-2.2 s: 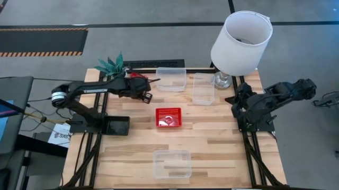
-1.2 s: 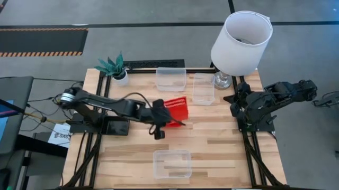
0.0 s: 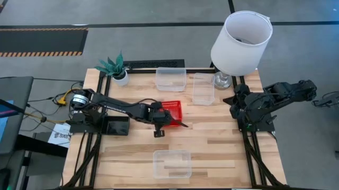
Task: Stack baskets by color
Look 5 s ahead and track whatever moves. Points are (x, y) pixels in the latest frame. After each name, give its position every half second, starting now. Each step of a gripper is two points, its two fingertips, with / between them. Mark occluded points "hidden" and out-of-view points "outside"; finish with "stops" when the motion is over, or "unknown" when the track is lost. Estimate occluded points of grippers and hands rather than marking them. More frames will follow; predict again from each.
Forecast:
clear plastic basket: (172, 164) (172, 164) (172, 164) (172, 164) (172, 164) (172, 164) (172, 164) (172, 164) (173, 164) (173, 161) (177, 153)
robot's left gripper: (165, 121)/(165, 121) (165, 123)/(165, 123) (165, 122)/(165, 126) (168, 138)/(167, 147) (167, 148)/(166, 157) (167, 150)/(167, 151) (174, 134)/(174, 134) (174, 139)/(174, 140) (174, 145)/(174, 153) (169, 146)/(169, 153) (171, 144)/(171, 144)

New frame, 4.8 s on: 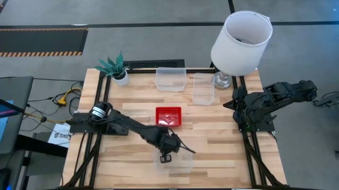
clear plastic basket: (174, 158) (182, 145) (174, 85) (172, 82) (170, 79) stops
robot's left gripper: (168, 147)/(168, 147) (176, 134)/(176, 134) (169, 74)/(169, 74) (166, 59)/(166, 59) (168, 62)/(168, 62) (166, 66)/(166, 66) (165, 66)/(165, 69) (165, 63)/(166, 69) (158, 81)/(159, 84) (150, 88)/(152, 92) (150, 94)/(152, 98)
robot's right gripper: (223, 106)/(223, 106) (224, 106)/(224, 106) (219, 102)/(219, 102) (214, 96)/(214, 96) (212, 96)/(213, 96) (212, 97)/(213, 97) (213, 98)/(213, 98) (202, 105)/(204, 102) (198, 104)/(202, 97) (198, 106)/(201, 101) (201, 107)/(201, 107)

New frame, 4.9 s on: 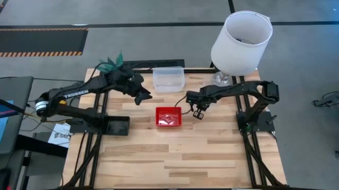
clear plastic basket: (208, 88) (211, 86) (188, 83) (176, 84) (167, 85) (164, 85) (160, 88) (159, 88) (161, 77) (157, 72) (156, 72)
robot's left gripper: (150, 93)/(152, 97) (151, 92)/(152, 95) (153, 86)/(155, 88) (144, 81)/(149, 81) (147, 85)/(151, 84) (147, 93)/(151, 93) (148, 90)/(149, 90) (151, 88)/(151, 88) (150, 61)/(150, 61) (156, 58)/(156, 58) (165, 59)/(165, 59)
robot's right gripper: (200, 106)/(201, 106) (202, 105)/(202, 105) (189, 103)/(189, 103) (179, 105)/(179, 105) (172, 102)/(172, 102) (170, 107)/(170, 107) (167, 107)/(167, 107) (163, 114)/(159, 108) (185, 104)/(183, 91) (201, 93)/(204, 81) (201, 97)/(205, 86)

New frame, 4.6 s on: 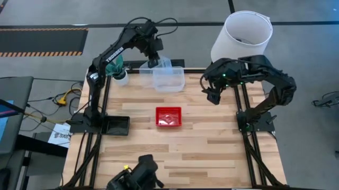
clear plastic basket: (169, 79) (167, 80) (165, 81) (164, 82) (162, 82) stops
clear plastic basket: (156, 71) (156, 72) (157, 73) (158, 76) (160, 80) (161, 82) stops
clear plastic basket: (169, 80) (167, 81) (165, 82) (164, 83) (162, 83) stops
robot's left gripper: (159, 59)/(159, 59) (165, 59)/(165, 59) (162, 59)/(162, 59) (161, 62)/(161, 63) (159, 59)/(159, 64) (162, 64)/(163, 68) (152, 75)/(152, 76) (140, 83)/(140, 84) (141, 90)/(141, 91) (141, 100)/(141, 101) (132, 101)/(132, 101)
robot's right gripper: (202, 93)/(205, 81) (201, 99)/(205, 88) (197, 97)/(201, 86) (197, 97)/(201, 86) (197, 97)/(201, 86) (195, 94)/(197, 82) (203, 91)/(205, 80) (210, 92)/(211, 83) (214, 98)/(214, 98) (218, 100)/(218, 100) (217, 102)/(217, 102)

